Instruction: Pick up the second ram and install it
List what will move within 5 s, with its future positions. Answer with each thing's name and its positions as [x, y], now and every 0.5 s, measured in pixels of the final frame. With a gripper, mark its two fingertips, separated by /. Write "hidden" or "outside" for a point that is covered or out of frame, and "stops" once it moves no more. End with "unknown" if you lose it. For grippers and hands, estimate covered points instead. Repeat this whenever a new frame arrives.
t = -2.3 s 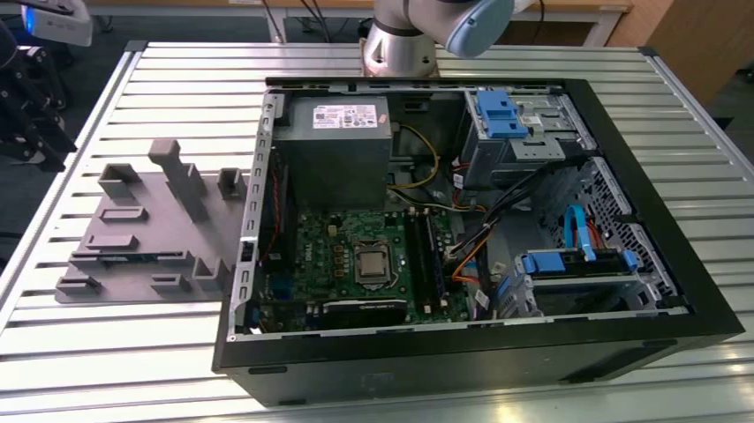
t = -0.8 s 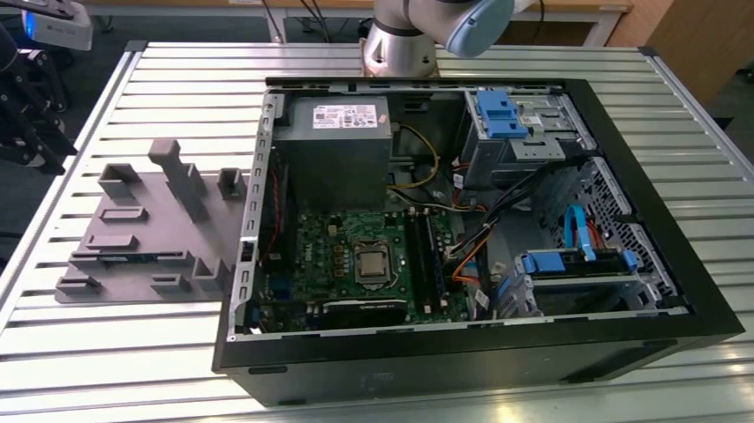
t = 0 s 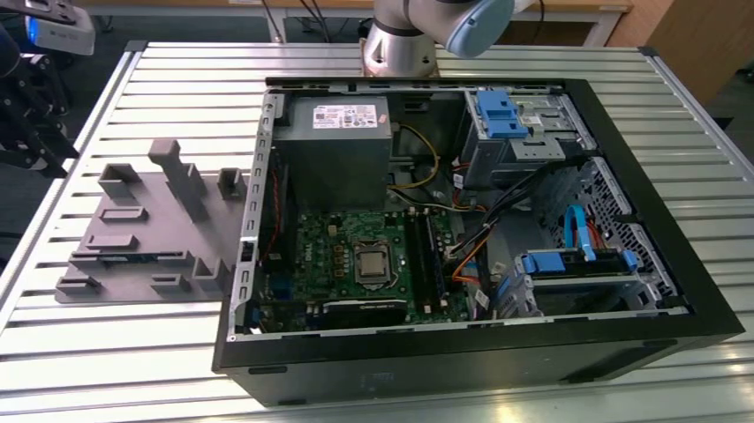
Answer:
gripper: [73, 162]/[64, 180] [74, 165]/[64, 183] [75, 167]/[65, 186] [75, 169]/[65, 187] [76, 171]/[66, 189] [76, 173]/[66, 191] [77, 174]/[67, 192] [77, 175]/[68, 193] stops

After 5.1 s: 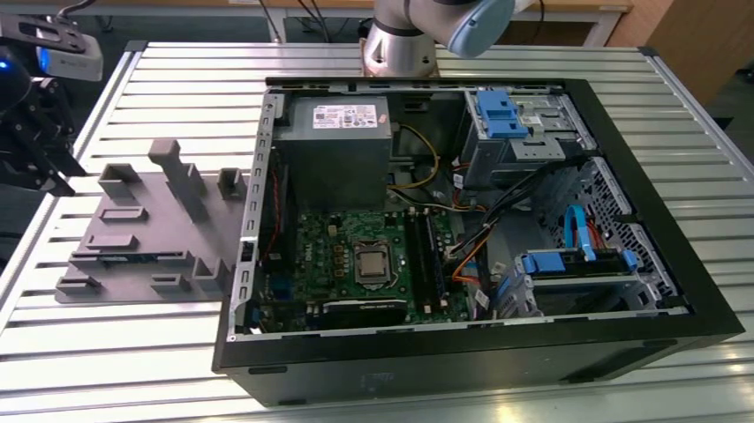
gripper: [80, 180]/[71, 198] [81, 181]/[71, 200] [81, 183]/[72, 201] [82, 185]/[73, 203] [84, 188]/[75, 207] [86, 192]/[77, 210] [88, 196]/[79, 214] [89, 199]/[80, 217] stops

